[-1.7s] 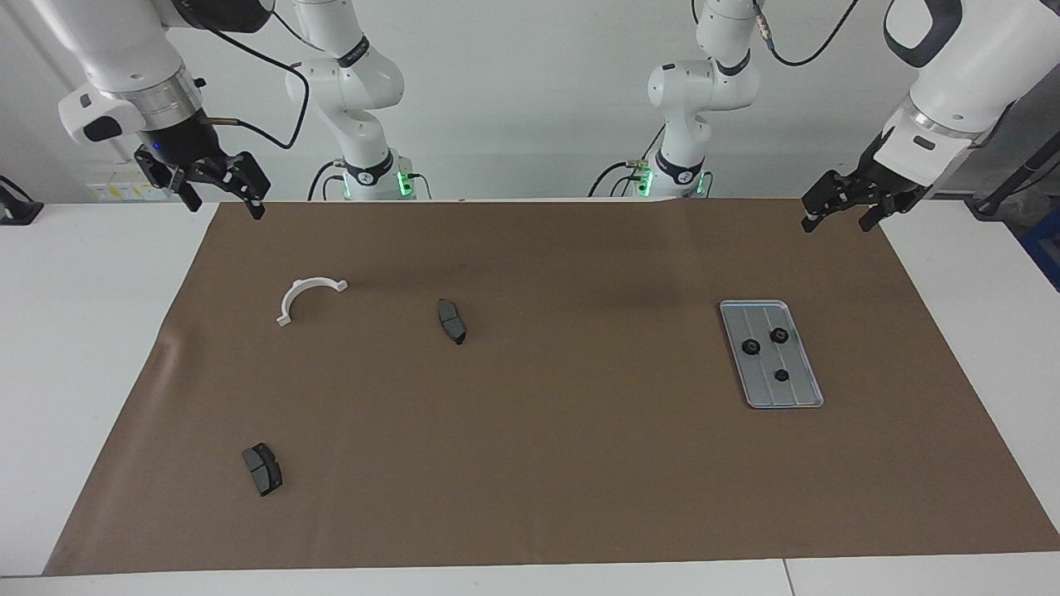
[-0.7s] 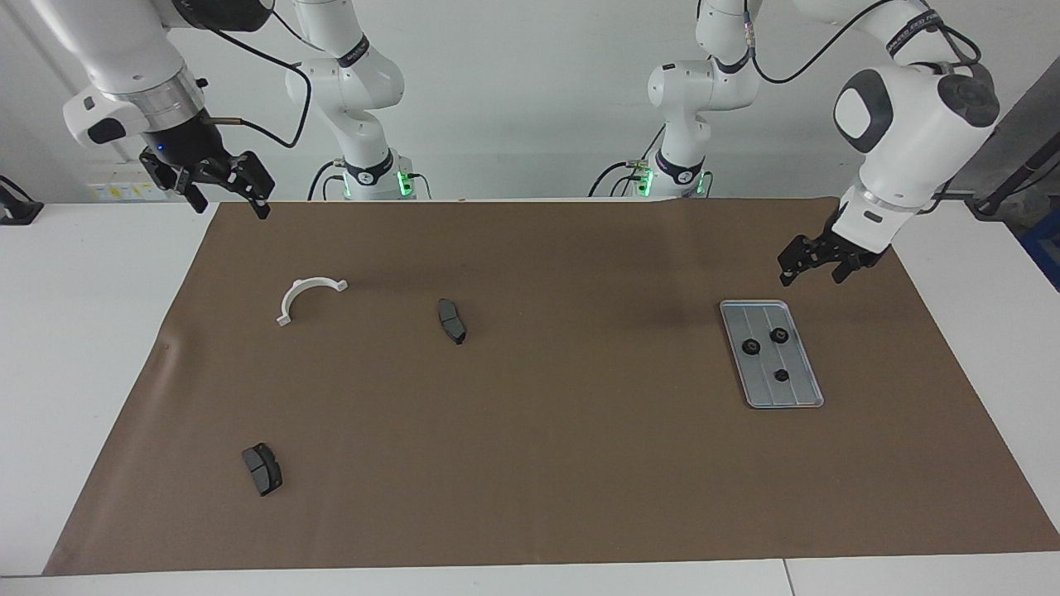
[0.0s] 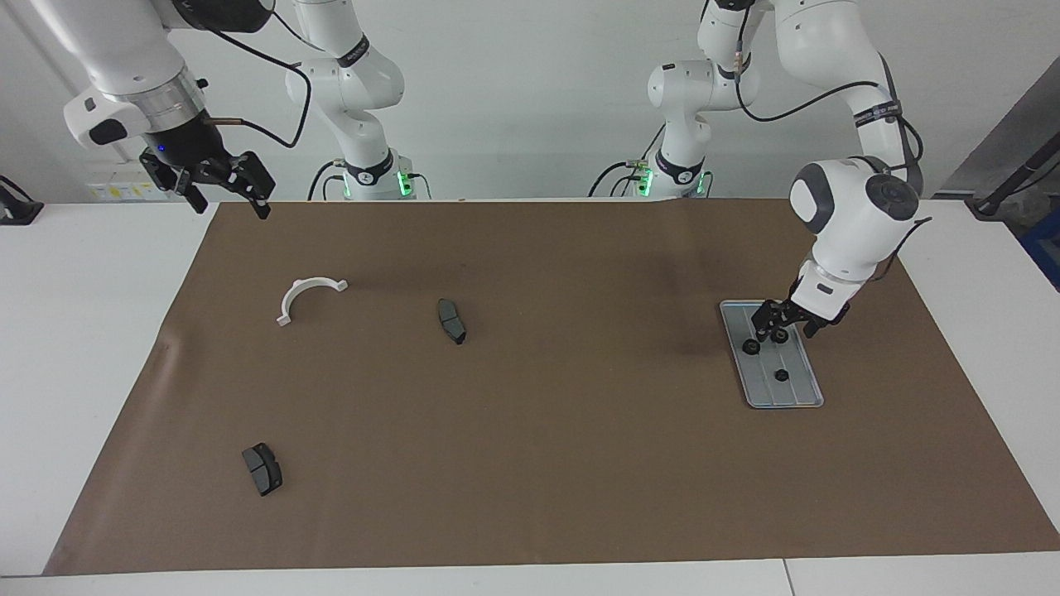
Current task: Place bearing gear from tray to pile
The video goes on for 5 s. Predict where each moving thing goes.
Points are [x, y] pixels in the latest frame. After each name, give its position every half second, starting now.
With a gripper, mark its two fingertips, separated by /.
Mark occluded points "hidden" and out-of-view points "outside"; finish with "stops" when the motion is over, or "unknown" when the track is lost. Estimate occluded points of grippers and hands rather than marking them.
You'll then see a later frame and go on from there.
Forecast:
black bearing gear: [750, 346] [750, 346] [750, 346] [750, 346] [750, 346] [750, 346] [755, 352] [625, 342] [559, 334] [532, 331] [532, 331]
robot's left gripper: [758, 350]/[801, 345] [748, 360]/[786, 356] [750, 360]/[777, 357] [745, 354]/[772, 351] [746, 348]/[765, 346] [747, 348]/[762, 346] [725, 360]/[742, 356] [587, 338]/[603, 333] [527, 330]/[543, 326] [507, 329]/[545, 320] [622, 358]/[661, 338]
robot's right gripper: [204, 209]/[263, 214] [205, 209]/[263, 214] [205, 209]/[263, 214] [205, 209]/[263, 214] [206, 209]/[264, 215] [206, 209]/[264, 215] [206, 209]/[264, 214] [208, 223]/[266, 228] [263, 286]/[319, 286] [316, 333]/[368, 332] [385, 334]/[435, 333]

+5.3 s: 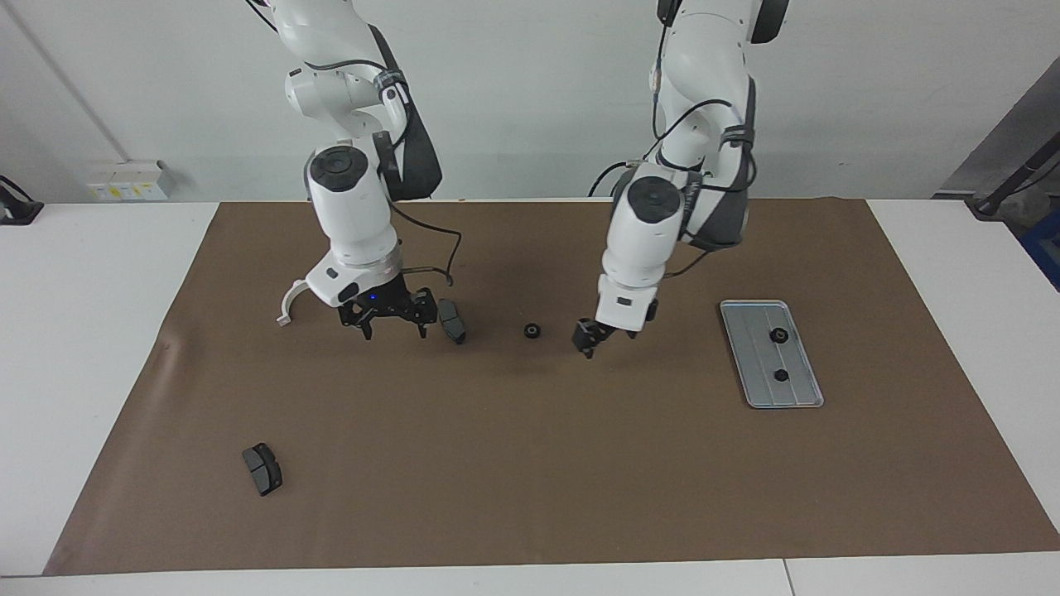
black bearing gear: [532, 331] [532, 331] [532, 331] [532, 331] [532, 331] [523, 332] [443, 343] [288, 364] [283, 374] [287, 387] [287, 387]
small black bearing gear: [782, 376] [782, 376] [782, 376] [782, 376] [782, 376] [782, 376] [715, 363] [566, 336] [533, 320] [520, 320] [520, 320]
robot's left gripper: [702, 362]/[742, 343] [788, 368]/[829, 356] [778, 383]/[818, 373] [774, 381]/[800, 375] [777, 380]/[791, 377] [781, 378]/[792, 376] [693, 374]/[703, 369] [560, 333]/[571, 330] [519, 320]/[532, 318] [510, 321]/[550, 313] [643, 353]/[682, 334]
robot's right gripper: [452, 320]/[500, 320] [506, 317]/[550, 315] [509, 328]/[551, 326] [511, 329]/[545, 327] [522, 329]/[537, 329] [502, 329]/[518, 330] [373, 344]/[391, 345] [280, 360]/[298, 360] [279, 377]/[295, 377] [265, 377]/[310, 377] [344, 341]/[394, 339]

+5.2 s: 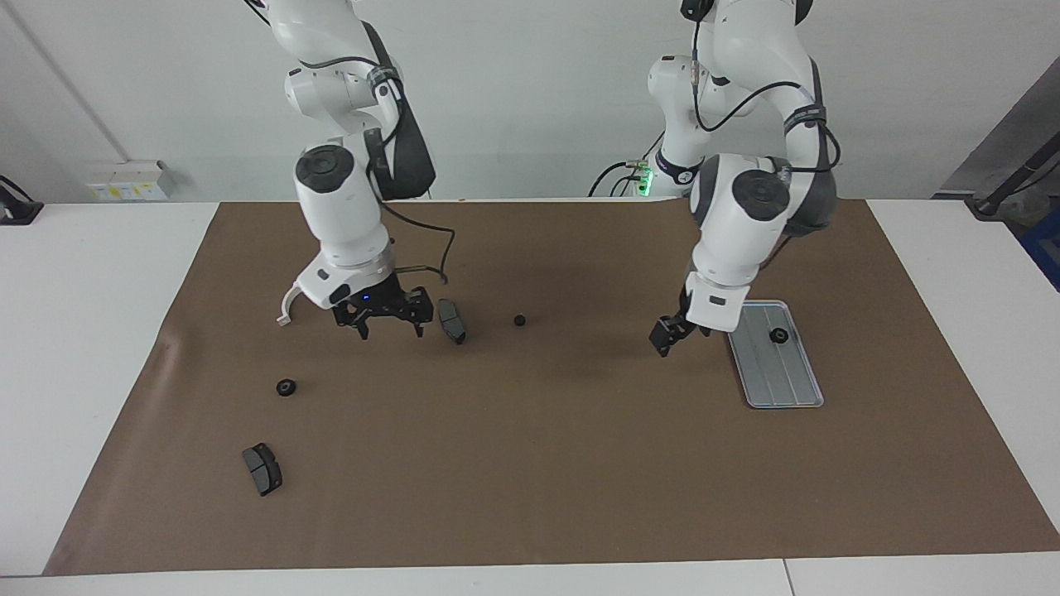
small black bearing gear: [520, 320] [520, 320] [520, 320] [520, 320] [520, 320] [520, 320] [520, 320] [520, 320] [488, 332] [438, 353] [366, 395]
black bearing gear: [778, 334] [778, 334] [778, 334] [778, 334] [778, 334] [778, 334] [777, 335] [786, 341] [741, 344] [670, 342] [578, 325]
robot's left gripper: [693, 351]/[733, 333] [778, 335]/[818, 324] [764, 330]/[799, 318] [765, 333]/[792, 321] [768, 340]/[792, 328] [774, 342]/[791, 334] [777, 341]/[789, 335] [789, 348]/[802, 342] [778, 353]/[792, 347] [666, 349]/[681, 343] [540, 324]/[557, 321]
robot's right gripper: [392, 329]/[442, 326] [487, 307]/[533, 302] [501, 318]/[543, 312] [505, 320]/[535, 316] [513, 323]/[532, 320] [514, 324]/[533, 322] [513, 324]/[532, 321] [514, 323]/[529, 321] [515, 322]/[525, 321] [432, 354]/[444, 355] [349, 407]/[361, 408]

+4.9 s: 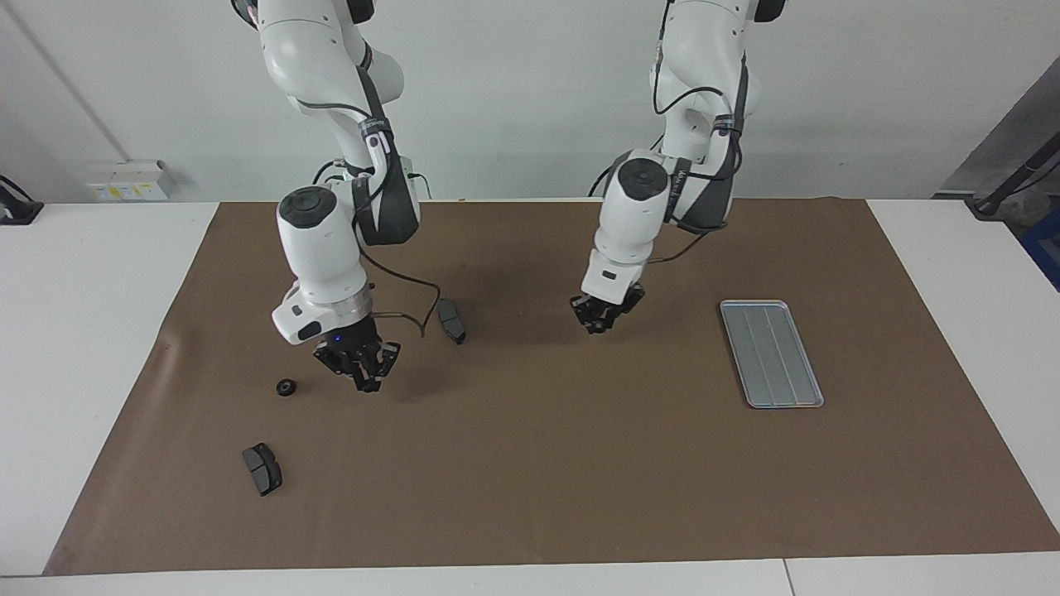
small black bearing gear: [368, 387] [359, 424] stops
black bearing gear: [591, 324] [526, 327] [525, 333] [525, 333] [525, 333] [525, 333] [525, 333] [525, 333] [525, 333] [483, 333] [419, 338]
robot's left gripper: [550, 323]/[566, 320] [519, 330]/[537, 327] [521, 337]/[561, 329] [706, 344]/[744, 327] [788, 324]/[831, 314] [802, 258]/[849, 253] [796, 225]/[848, 221] [792, 232]/[846, 230] [797, 237]/[855, 235] [808, 242]/[865, 239] [808, 249]/[866, 246]
robot's right gripper: [350, 400]/[363, 401] [353, 423]/[365, 425] [338, 409]/[385, 413] [399, 350]/[450, 349] [488, 324]/[535, 319] [513, 325]/[555, 320] [506, 331]/[547, 326] [513, 332]/[537, 329] [518, 332]/[533, 331] [465, 330]/[483, 330] [349, 342]/[367, 340]

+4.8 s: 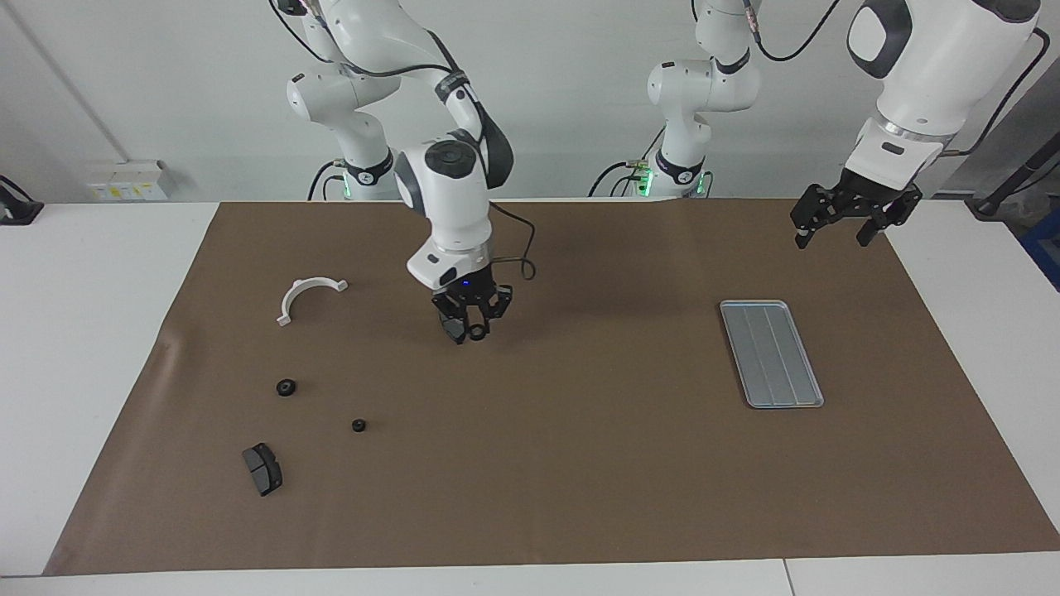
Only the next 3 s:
black bearing gear: [477, 333] [351, 344] [330, 346] [341, 344] stops
robot's right gripper: [399, 334]/[417, 334] [326, 345]/[343, 343] [332, 342]/[351, 339] [309, 348]/[356, 345] [274, 318]/[328, 315] [238, 253]/[295, 258] [209, 215]/[269, 220]

